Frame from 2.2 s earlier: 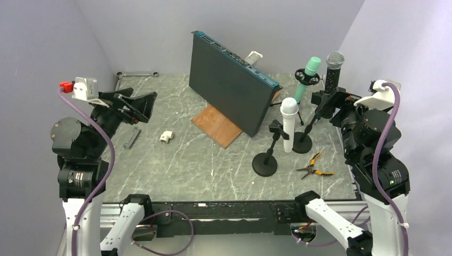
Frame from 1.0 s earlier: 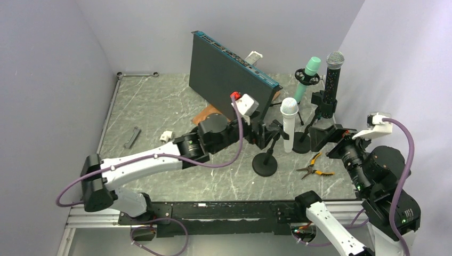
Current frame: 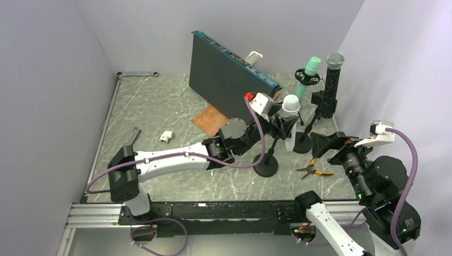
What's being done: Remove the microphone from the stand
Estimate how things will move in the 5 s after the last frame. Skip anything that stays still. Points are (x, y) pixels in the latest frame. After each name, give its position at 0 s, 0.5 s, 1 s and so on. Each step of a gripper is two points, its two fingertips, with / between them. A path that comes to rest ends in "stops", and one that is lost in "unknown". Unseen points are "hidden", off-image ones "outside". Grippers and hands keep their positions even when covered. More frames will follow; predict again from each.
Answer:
white microphone: (290, 122) (287, 121) (265, 125) (241, 121) (223, 116) (231, 115) (233, 117) stops
black round-base microphone stand: (269, 151) (268, 151) (256, 149) (237, 149) (222, 150) stops
robot's left gripper: (282, 106)/(297, 116) (289, 109)/(296, 115) (265, 116)/(270, 123) (228, 115)/(235, 120) (217, 110)/(226, 113) (208, 118)/(229, 128) (192, 129)/(209, 143) (200, 119)/(212, 136) (217, 115)/(222, 136) (224, 121)/(225, 132) (222, 122)/(223, 130)
robot's right gripper: (313, 132)/(338, 134) (309, 133)/(334, 135) (294, 134)/(316, 134) (261, 134)/(278, 128) (241, 141)/(257, 132) (232, 138)/(251, 126) (225, 127)/(246, 116) (222, 123)/(241, 112) (220, 122)/(237, 111) (220, 121)/(236, 112) (225, 117)/(233, 112)

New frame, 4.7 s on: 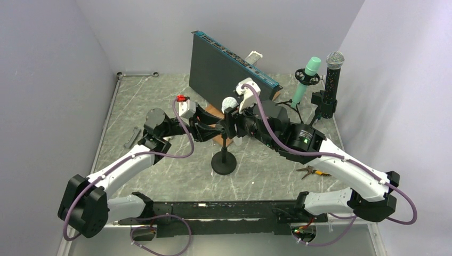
white microphone: (233, 120) (234, 118) (253, 117) (260, 122) (248, 138) (230, 136) (223, 133) (196, 117) (163, 110) (167, 108) (168, 103)
robot's left gripper: (224, 122)/(225, 130) (222, 122)/(223, 129) (221, 120)/(223, 128) (215, 114)/(223, 130) (209, 112)/(217, 131) (222, 136)/(230, 153) (225, 140)/(229, 147) (195, 126)/(201, 131) (160, 120)/(168, 120) (168, 112)/(173, 109) (169, 108)/(172, 104)
robot's right gripper: (221, 120)/(234, 112) (225, 117)/(234, 111) (246, 117)/(255, 111) (253, 121)/(261, 116) (240, 137)/(246, 132) (222, 136)/(227, 131) (219, 135)/(228, 126) (237, 130)/(252, 121) (242, 131)/(257, 123) (243, 132)/(259, 123) (250, 132)/(266, 125)

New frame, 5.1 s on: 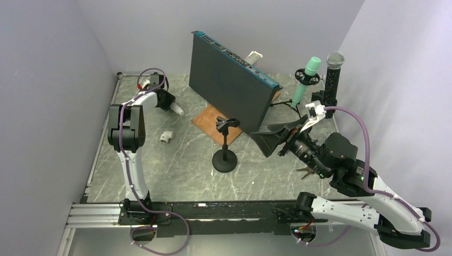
white microphone: (168, 102) (174, 100) (184, 93) (184, 93) (180, 94) (175, 97) (176, 97) (179, 95) stops
robot's left gripper: (169, 107)/(173, 102) (167, 108)/(176, 96) (172, 107)/(181, 94) (209, 117)/(211, 119) (221, 122)/(222, 123) (221, 122)/(224, 123) (220, 127)/(222, 127) (219, 140)/(221, 140) (210, 136)/(219, 139) (204, 136)/(214, 142) (205, 144)/(214, 149)
robot's right gripper: (251, 132)/(267, 125) (242, 135)/(260, 129) (237, 125)/(256, 127) (235, 123)/(249, 125) (228, 125)/(239, 125) (227, 121)/(237, 122) (227, 125)/(232, 125) (228, 138)/(233, 138) (232, 139)/(247, 139) (237, 139)/(255, 136) (256, 124)/(278, 122)

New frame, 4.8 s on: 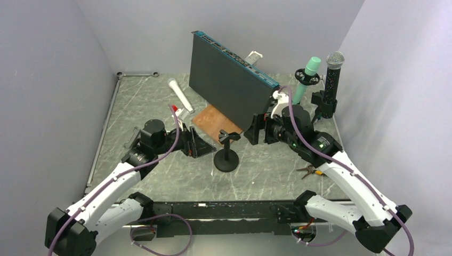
black microphone with silver head: (332, 83) (332, 83) (332, 83) hidden hidden hidden (288, 103) (272, 109) stops
black round-base microphone stand: (307, 129) (307, 129) (307, 129) (307, 129) (307, 129) (294, 136) (271, 143) (255, 149) stops
robot's left gripper: (206, 144)/(215, 149) (202, 144)/(211, 151) (199, 146)/(209, 154) (197, 146)/(207, 154) (197, 146)/(206, 155) (200, 141)/(208, 150) (209, 141)/(216, 151) (233, 129)/(243, 147) (251, 118)/(259, 139) (259, 122)/(265, 141) (261, 129)/(263, 135)
robot's right gripper: (246, 133)/(265, 129) (282, 107)/(308, 108) (315, 88)/(345, 93) (321, 84)/(348, 87) (326, 91)/(337, 93) (311, 102)/(322, 102) (279, 110)/(289, 106) (260, 118)/(268, 111) (260, 119)/(267, 112) stops

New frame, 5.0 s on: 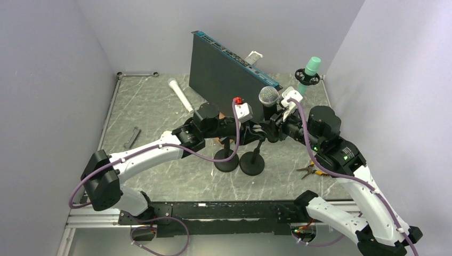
black microphone with silver head: (271, 112) (279, 113) (269, 115) (262, 113) (260, 118) (260, 120) (264, 125) (263, 125) (262, 117) (260, 110) (258, 107)
robot's left gripper: (261, 129)/(263, 136) (263, 129)/(265, 139) (263, 130)/(265, 141) (261, 128)/(264, 139) (260, 128)/(262, 139) (258, 129)/(258, 140) (256, 131)/(257, 142) (253, 130)/(254, 140) (254, 127)/(257, 136) (250, 125)/(255, 133) (249, 123)/(255, 130)
robot's right gripper: (260, 122)/(267, 115) (267, 122)/(275, 115) (259, 125)/(265, 116) (253, 120)/(259, 111) (251, 123)/(256, 113) (249, 127)/(254, 117) (253, 133)/(259, 122) (252, 132)/(257, 122) (258, 130)/(268, 117) (259, 119)/(280, 106) (251, 119)/(273, 106)

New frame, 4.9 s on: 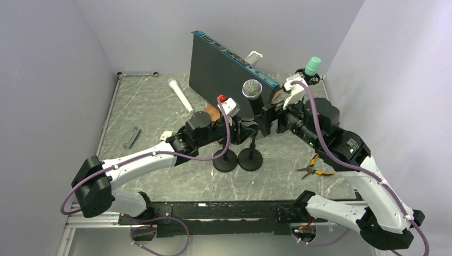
black microphone with silver head: (258, 107) (257, 107) (258, 109) (259, 115) (261, 115) (261, 115) (260, 116) (260, 116) (260, 113) (263, 98) (263, 103)
robot's left gripper: (248, 122)/(255, 130) (248, 123)/(255, 130) (248, 123)/(254, 130) (244, 126)/(255, 141) (248, 126)/(255, 143) (250, 126)/(254, 137) (243, 120)/(251, 139) (248, 124)/(253, 141) (251, 129)/(254, 136) (250, 125)/(255, 136) (232, 115)/(239, 137)
robot's right gripper: (255, 116)/(277, 105) (247, 113)/(266, 104) (254, 110)/(262, 106) (253, 118)/(261, 111) (252, 118)/(260, 111) (252, 117)/(260, 110) (250, 119)/(258, 112) (250, 119)/(258, 112) (250, 116)/(259, 108) (251, 99)/(261, 91) (253, 110)/(261, 103)

